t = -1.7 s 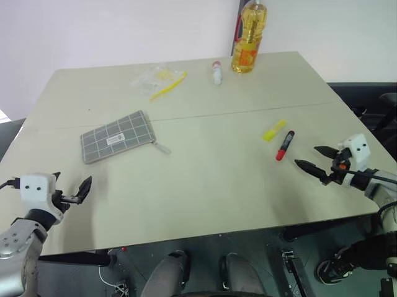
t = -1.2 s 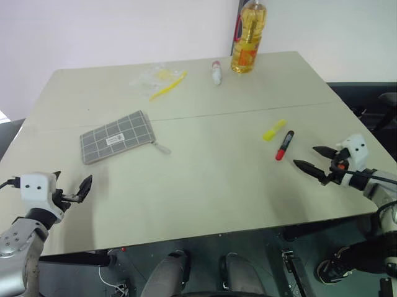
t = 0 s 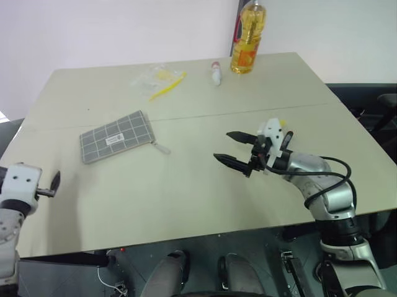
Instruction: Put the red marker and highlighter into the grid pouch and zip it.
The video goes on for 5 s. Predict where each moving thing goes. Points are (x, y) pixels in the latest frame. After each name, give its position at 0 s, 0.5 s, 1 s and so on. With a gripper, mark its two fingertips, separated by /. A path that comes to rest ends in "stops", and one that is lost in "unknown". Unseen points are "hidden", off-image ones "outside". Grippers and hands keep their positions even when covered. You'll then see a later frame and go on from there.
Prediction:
gray grid pouch: (118, 137) (122, 135) (126, 133) (127, 132) (136, 136) (174, 158) (180, 162) (179, 163) (174, 164) (168, 159) (172, 137)
left gripper: (22, 163)/(59, 171) (50, 152)/(80, 165) (78, 141)/(100, 160) (87, 140)/(102, 155) (101, 151)/(104, 154) (139, 174)/(141, 178) (136, 172)/(147, 189) (138, 164)/(145, 187) (147, 166)/(147, 182) (154, 170)/(153, 172) (152, 149)/(158, 151)
right gripper: (226, 134)/(213, 155) (225, 136)/(212, 157) (223, 139)/(210, 158) (221, 136)/(207, 157) (219, 138)/(205, 159) (222, 143)/(211, 159) (218, 151)/(215, 156) (214, 151)/(212, 155) (210, 151)/(208, 155) (211, 147)/(207, 152) (233, 122)/(220, 132)

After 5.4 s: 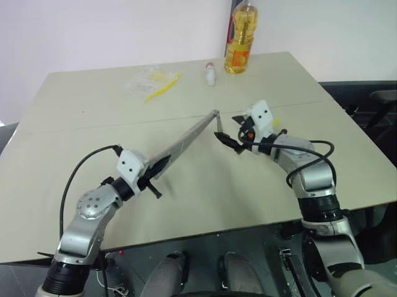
gray grid pouch: (183, 143) (195, 141) (208, 136) (214, 131) (197, 128) (201, 129) (202, 129) (203, 130) (206, 132) stops
red and black marker: (280, 144) (281, 144) (283, 145) (285, 145) (285, 145) (285, 145) (289, 147) (292, 148) (254, 121) (250, 125) (250, 124)
left gripper: (166, 154)/(171, 155) (177, 154)/(182, 156) (189, 153)/(193, 155) (195, 148)/(199, 151) (180, 146)/(184, 149) (184, 147)/(187, 150) (185, 147)/(188, 150) (187, 147)/(190, 150) (186, 146)/(190, 149) (188, 148)/(192, 150) (189, 149)/(193, 152)
right gripper: (231, 118)/(214, 132) (217, 131)/(205, 141) (200, 150)/(194, 156) (205, 154)/(201, 160) (274, 126)/(264, 137) (280, 131)/(270, 145) (287, 135)/(273, 146) (293, 143)/(287, 148) (259, 123)/(257, 128) (256, 125)/(253, 132) (257, 124)/(254, 130)

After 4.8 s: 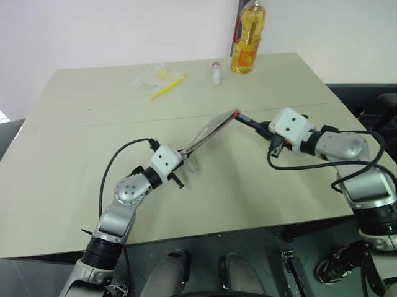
gray grid pouch: (208, 134) (208, 134) (212, 141) (216, 149) (193, 133) (195, 127) (201, 127) (206, 134) (207, 139) (208, 143) (213, 148)
red and black marker: (251, 123) (249, 124) (240, 135) (231, 146) (201, 118) (202, 115) (208, 121) (214, 129) (215, 137) (215, 143) (219, 145)
yellow highlighter: (274, 130) (274, 130) (274, 130) (274, 130) (274, 130) (274, 130) (276, 129) (274, 116) (262, 128) (249, 145) (239, 152)
left gripper: (189, 149)/(193, 152) (190, 149)/(194, 152) (191, 153)/(194, 156) (191, 156)/(194, 160) (178, 142)/(181, 144) (179, 140)/(184, 142) (184, 142)/(188, 144) (185, 148)/(189, 150) (185, 152)/(188, 155) (185, 155)/(188, 158) (190, 159)/(192, 163)
right gripper: (258, 123)/(255, 130) (256, 125)/(254, 131) (245, 128)/(243, 142) (233, 131)/(233, 153) (255, 115)/(239, 135) (267, 117)/(256, 131) (274, 124)/(266, 132) (280, 119)/(274, 126) (270, 129)/(264, 138) (256, 144)/(251, 155) (245, 149)/(242, 159)

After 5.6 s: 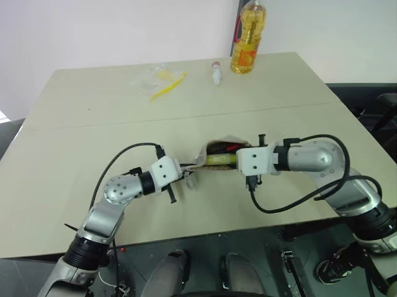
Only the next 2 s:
gray grid pouch: (218, 155) (216, 145) (213, 137) (212, 140) (211, 142)
yellow highlighter: (226, 160) (226, 140) hidden hidden hidden
left gripper: (195, 165)/(196, 169) (195, 155)/(200, 157) (196, 146)/(201, 148) (193, 147)/(198, 148) (190, 148)/(195, 149)
right gripper: (231, 154)/(231, 163) (244, 118)/(235, 146) (246, 118)/(238, 141) (250, 115)/(246, 127) (265, 106)/(264, 109)

